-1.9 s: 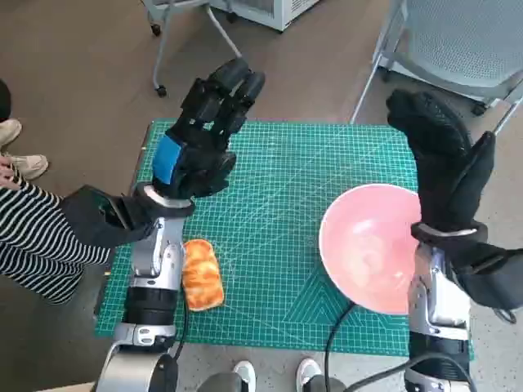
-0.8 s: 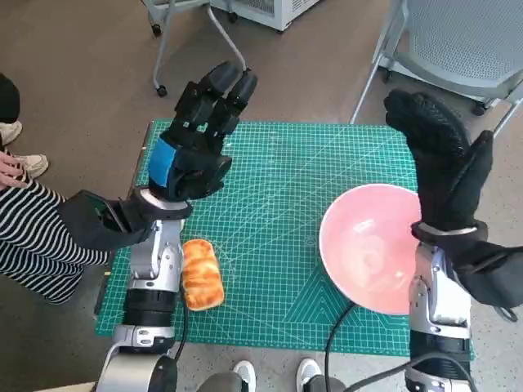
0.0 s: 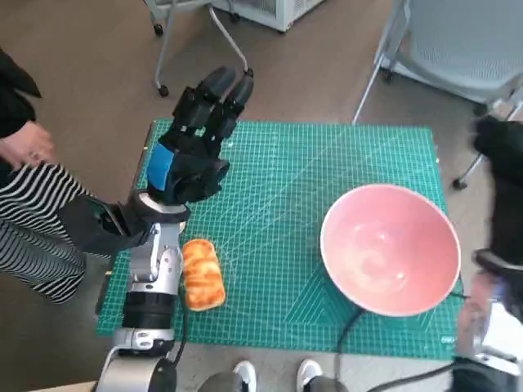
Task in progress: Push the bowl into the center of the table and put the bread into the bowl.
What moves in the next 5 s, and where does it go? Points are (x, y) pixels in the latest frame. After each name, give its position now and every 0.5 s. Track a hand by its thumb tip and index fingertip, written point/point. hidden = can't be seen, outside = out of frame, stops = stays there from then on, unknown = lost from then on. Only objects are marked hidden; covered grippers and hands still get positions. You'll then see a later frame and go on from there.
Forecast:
pink bowl: (387, 248) (387, 248) (387, 248) (387, 248) (364, 232) (338, 215) (308, 211) (290, 208) stops
left robot hand: (225, 164)/(230, 70) (219, 163)/(221, 71) (217, 162)/(219, 71) (217, 163)/(218, 73) (207, 169)/(205, 77) (198, 171)/(195, 81) (192, 174)/(185, 83) (191, 175)/(182, 85) (197, 177)/(189, 86) (207, 176)/(203, 83) (218, 171)/(221, 72)
right robot hand: (521, 184)/(487, 122) (521, 220)/(521, 188) (521, 222)/(503, 202) (496, 222)/(458, 203) (460, 202)/(420, 185) (436, 177)/(395, 163) (405, 159)/(365, 149) (387, 147)/(347, 140) (419, 131)/(372, 119) (456, 127)/(385, 95) (464, 132)/(380, 94)
human hand: (18, 167)/(45, 166) (47, 131)/(82, 134) (48, 92)/(83, 93) (13, 51)/(47, 56) outside outside outside outside outside outside outside

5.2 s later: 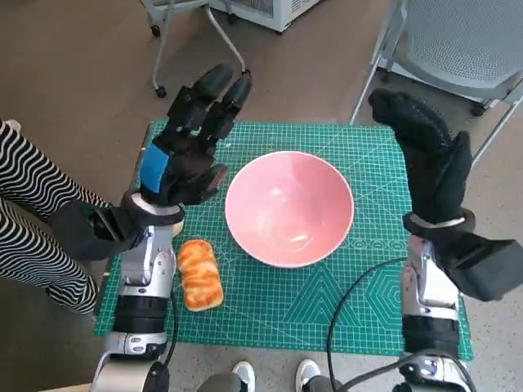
oblong ridged bread: (201, 274) (201, 274) (201, 274) (201, 274) (201, 274) (201, 274) (201, 274) (202, 274) (203, 274) (192, 279) (189, 283)
left robot hand: (222, 169)/(227, 68) (224, 168)/(236, 62) (199, 195)/(226, 107) (172, 225)/(215, 155) (151, 249)/(209, 200) (149, 266)/(214, 235) (160, 280)/(224, 257) (173, 286)/(233, 267) (185, 290)/(236, 275) (174, 291)/(220, 285) (168, 297)/(218, 292)
right robot hand: (464, 134)/(378, 95) (449, 130)/(366, 95) (445, 132)/(364, 98) (442, 134)/(362, 101) (442, 136)/(362, 104) (444, 138)/(365, 106) (447, 140)/(369, 108) (453, 142)/(374, 109) (455, 145)/(376, 113) (458, 149)/(379, 115) (460, 151)/(380, 115)

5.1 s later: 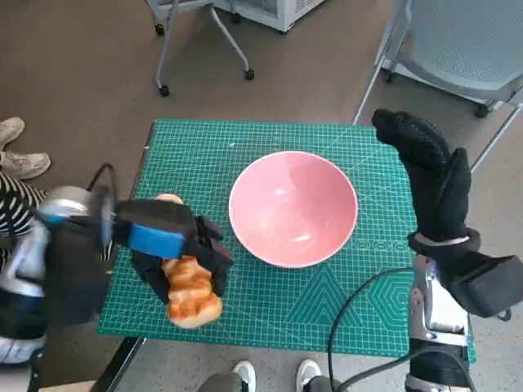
oblong ridged bread: (189, 284) (244, 248) (311, 189) (311, 188) (306, 192) (289, 213) (278, 222) (281, 218) (285, 215) stops
left robot hand: (168, 299)/(219, 293) (215, 253)/(269, 251) (287, 208)/(340, 190) (291, 206)/(341, 187) (290, 209)/(338, 186) (286, 207)/(344, 171) (256, 192)/(320, 138) (197, 192)/(253, 128) (145, 200)/(192, 130) (137, 216)/(180, 150) (145, 228)/(187, 169)
right robot hand: (461, 151)/(380, 115) (458, 156)/(379, 121) (466, 151)/(384, 118) (470, 156)/(388, 121) (474, 160)/(391, 123) (473, 161)/(391, 124) (472, 163)/(390, 126) (468, 164)/(386, 127) (464, 165)/(382, 128) stops

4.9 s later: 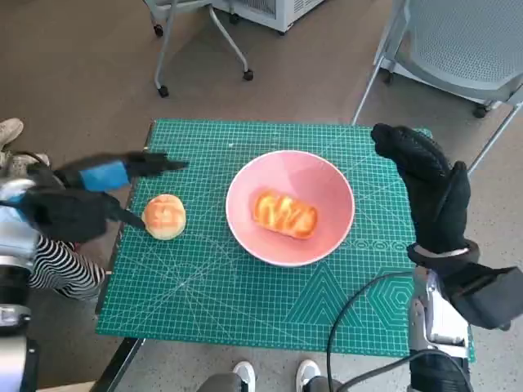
round bread bun: (164, 216) (164, 216) (168, 207) (173, 196) (187, 180) (231, 170) (286, 183) (297, 195) (297, 189) (297, 184) (302, 181)
left robot hand: (144, 226)/(186, 165) (151, 236)/(191, 183) (157, 228)/(195, 185) (163, 216)/(199, 183) (176, 201)/(211, 175) (217, 193)/(256, 171) (270, 204)/(315, 185) (281, 209)/(325, 181) (281, 193)/(317, 139) (280, 176)/(309, 97) (266, 158)/(274, 58)
right robot hand: (460, 164)/(379, 129) (463, 164)/(381, 130) (465, 164)/(382, 130) (466, 163)/(383, 129) (466, 162)/(384, 129) (464, 159)/(382, 128) (463, 160)/(383, 129) (470, 163)/(388, 130) (478, 164)/(394, 128) (486, 164)/(400, 126) (500, 159)/(409, 116)

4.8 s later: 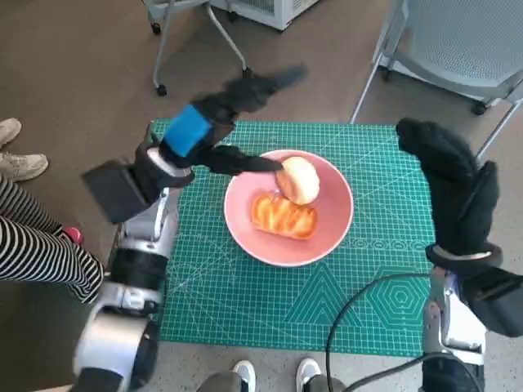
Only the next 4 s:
left robot hand: (280, 167)/(304, 71) (248, 151)/(242, 46) (233, 157)/(228, 49) (228, 157)/(220, 49) (231, 155)/(219, 51) (239, 159)/(219, 53) (246, 156)/(220, 55) (251, 153)/(222, 57) (253, 152)/(223, 60)
right robot hand: (490, 164)/(404, 125) (508, 151)/(413, 103) (505, 138)/(408, 88) (505, 128)/(406, 81) (505, 120)/(407, 75) (505, 115)/(406, 70) stops
human hand: outside outside outside outside (14, 123)/(32, 119) (15, 152)/(31, 149) (15, 143)/(32, 140) (12, 138)/(29, 135) (6, 139)/(21, 136)

